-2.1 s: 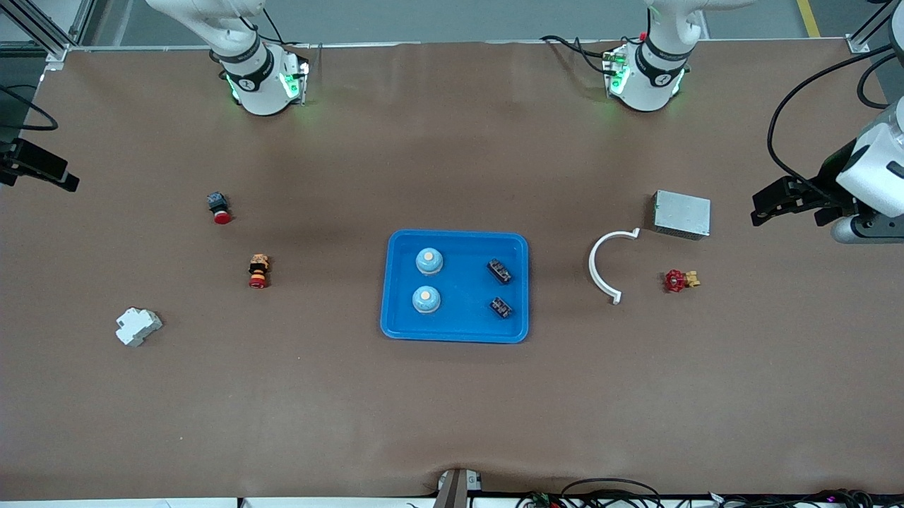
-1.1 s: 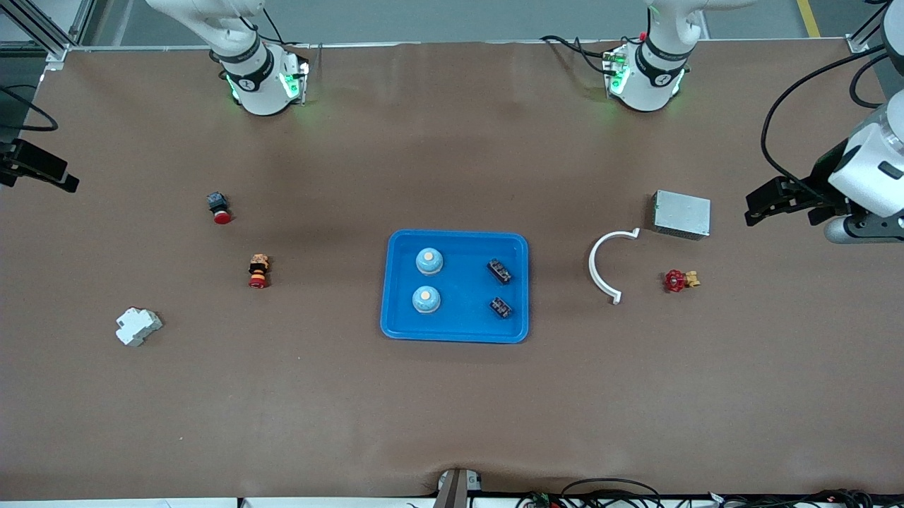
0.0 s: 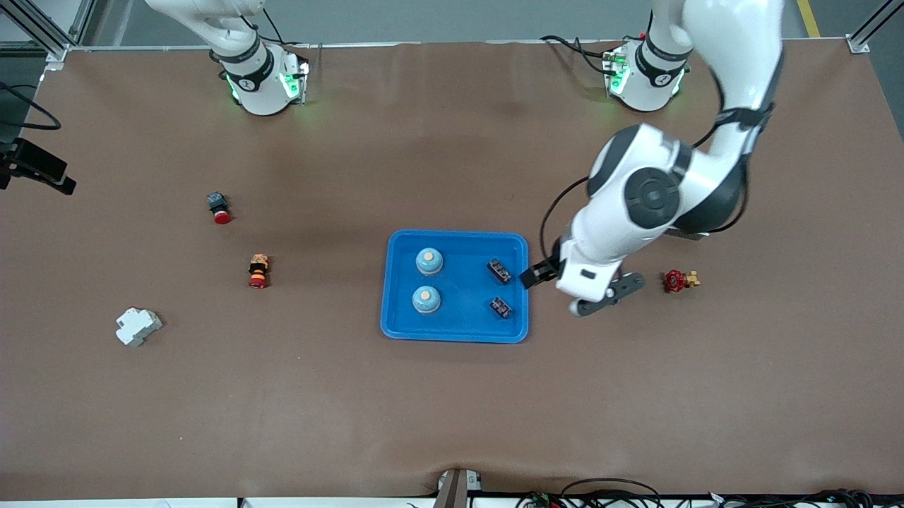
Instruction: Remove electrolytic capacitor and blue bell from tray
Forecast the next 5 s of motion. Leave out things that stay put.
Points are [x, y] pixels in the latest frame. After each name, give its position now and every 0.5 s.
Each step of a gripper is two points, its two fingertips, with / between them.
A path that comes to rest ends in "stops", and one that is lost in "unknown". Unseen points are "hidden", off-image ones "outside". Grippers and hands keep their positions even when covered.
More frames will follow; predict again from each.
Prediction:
black electrolytic capacitor: [499, 271] [499, 271] [499, 271] hidden hidden hidden hidden hidden [511, 285] [582, 290] [636, 299]
robot's left gripper: [529, 282]/[568, 264] [494, 306]/[522, 281] [478, 303]/[504, 277] [481, 299]/[507, 275] [485, 291]/[510, 266] [477, 283]/[503, 259] [485, 280]/[499, 266] [488, 283]/[498, 273] [515, 281]/[526, 272] [589, 288]/[602, 281] [638, 300]/[652, 296]
robot's right gripper: [11, 184]/[72, 189] [14, 185]/[74, 190] [43, 191]/[100, 193] [112, 206]/[163, 211] [186, 214]/[232, 225] [261, 216]/[303, 231] [315, 232]/[353, 249] [359, 242]/[394, 260] [387, 250]/[420, 267] [400, 250]/[433, 266] [407, 249]/[439, 266]

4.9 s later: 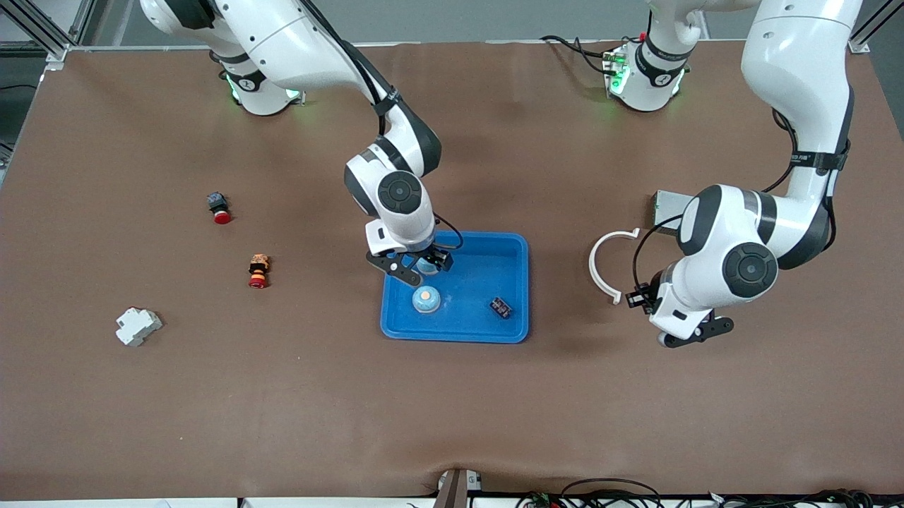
light blue bell: [429, 261] [429, 261] [429, 261] [429, 261] [429, 261] [429, 261] hidden hidden hidden [187, 285] [187, 290]
robot's left gripper: [636, 299]/[650, 295] [629, 302]/[642, 299] [638, 301]/[651, 299] [638, 300]/[651, 299] [619, 303]/[654, 294] [566, 315]/[597, 290] [503, 331]/[526, 301] [485, 332]/[507, 303] [485, 329]/[506, 301] [486, 327]/[507, 300] [489, 322]/[502, 306]
robot's right gripper: [407, 249]/[439, 266] [409, 252]/[440, 268] [411, 254]/[442, 270] [416, 253]/[447, 270] [420, 259]/[441, 269] [422, 260]/[443, 271] [376, 266]/[401, 275] [263, 279]/[292, 281] [194, 288]/[222, 284] [166, 286]/[191, 281] [173, 295]/[197, 290]

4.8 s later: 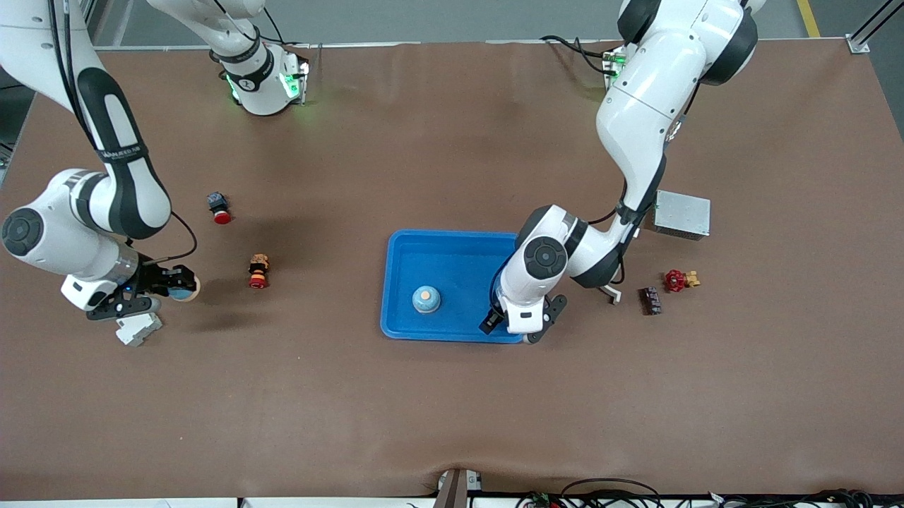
black electrolytic capacitor: hidden [494, 323] [517, 320] [611, 300] [691, 296] [745, 298] [728, 310] [717, 309] [717, 309] [722, 309] [727, 309]
robot's left gripper: [487, 325]/[506, 302] [490, 322]/[498, 312] [512, 321]/[520, 310] [618, 294]/[632, 286] [710, 281]/[725, 278] [738, 301]/[753, 301] [720, 314]/[733, 313] [713, 313]/[726, 312] [710, 312]/[738, 311] [753, 283]/[798, 280] [758, 241]/[807, 239]
robot's right gripper: [168, 292]/[193, 287] [177, 298]/[200, 293] [179, 300]/[202, 295] [180, 300]/[204, 296] [174, 303]/[210, 295] [216, 292]/[254, 290] [286, 284]/[326, 291] [355, 281]/[393, 295] [390, 287]/[425, 303] [404, 289]/[437, 306] [409, 292]/[442, 309]

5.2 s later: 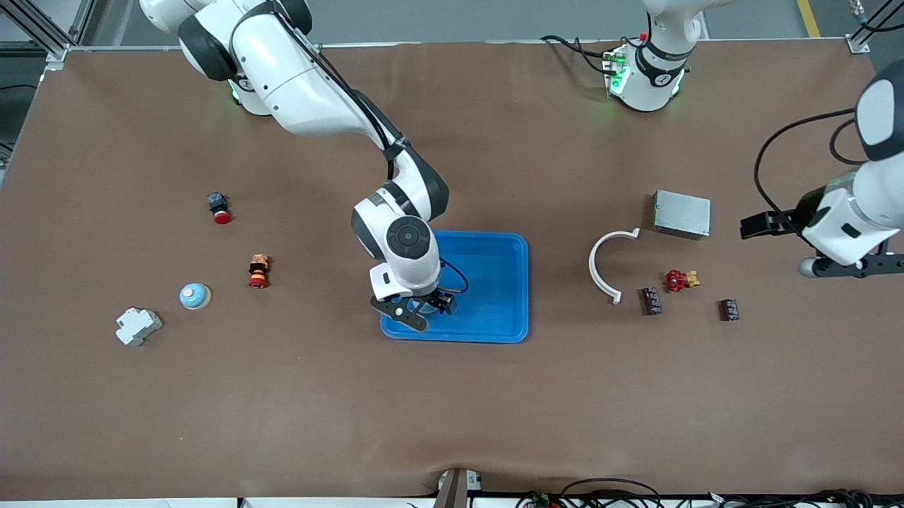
light blue bell: [425, 299] [425, 299] [425, 299] [388, 317] [350, 336] [277, 349] [217, 353] [185, 348] [174, 348] stops
robot's left gripper: [744, 234]/[795, 231] [731, 240]/[785, 239] [725, 246]/[779, 246] [744, 251]/[802, 249] [738, 254]/[795, 252] [735, 256]/[793, 253] [731, 247]/[787, 245] [736, 215]/[793, 213] [748, 216]/[806, 214] [757, 202]/[816, 200] [757, 204]/[817, 202]
robot's right gripper: [409, 292]/[442, 309] [410, 292]/[441, 308] [414, 296]/[437, 307] [399, 304]/[422, 316] [337, 330]/[363, 337] [259, 353]/[287, 354] [199, 357]/[225, 352] [172, 351]/[197, 344] [160, 352]/[185, 344] stops

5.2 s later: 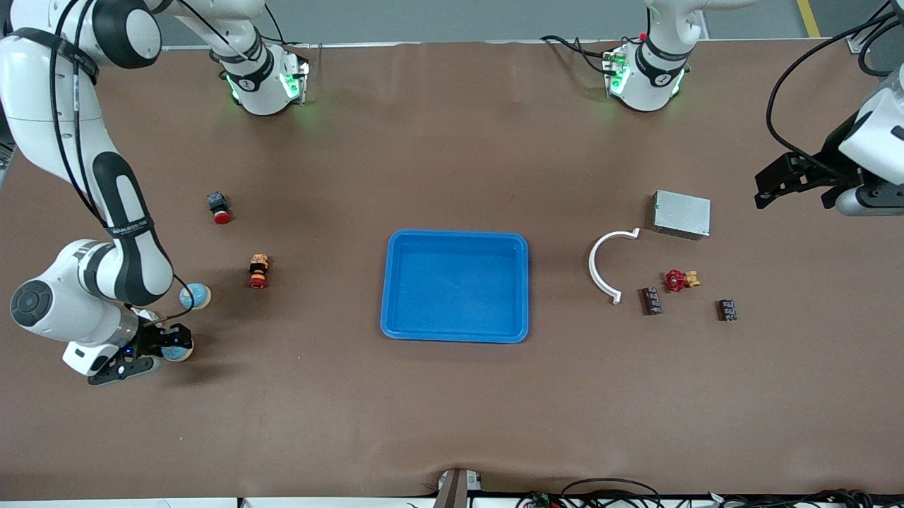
robot's right gripper: [163, 352]/[188, 345] [165, 352]/[190, 345] [165, 352]/[190, 345] [159, 355]/[194, 345] [158, 355]/[195, 345] [160, 355]/[197, 346] [162, 355]/[199, 347] [163, 355]/[199, 347] [162, 357]/[199, 347] [157, 363]/[195, 353] [142, 362]/[183, 351]

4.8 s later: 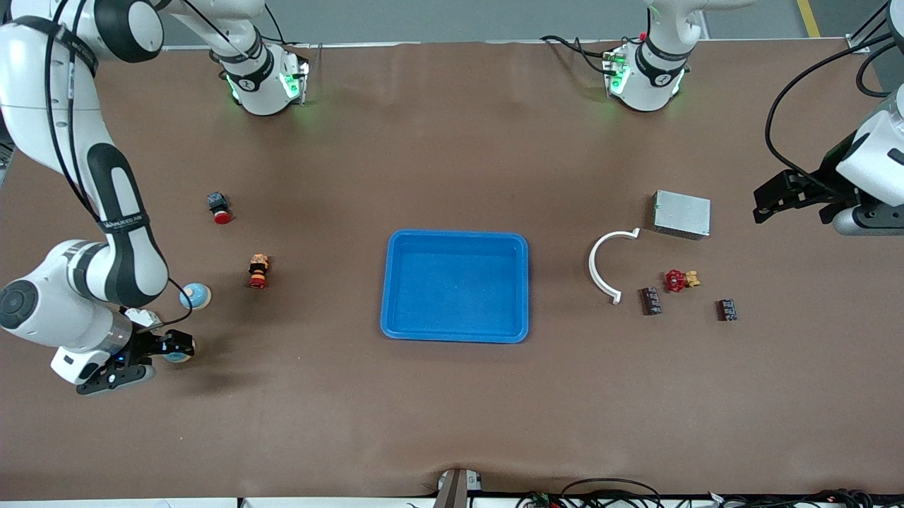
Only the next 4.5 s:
robot's right gripper: [150, 363]/[189, 352] [136, 347]/[179, 338] [108, 315]/[155, 313] [74, 287]/[125, 287] [39, 237]/[96, 235] [23, 214]/[82, 211] [22, 205]/[81, 203] [36, 210]/[93, 207] [47, 212]/[104, 208] [47, 212]/[104, 209]

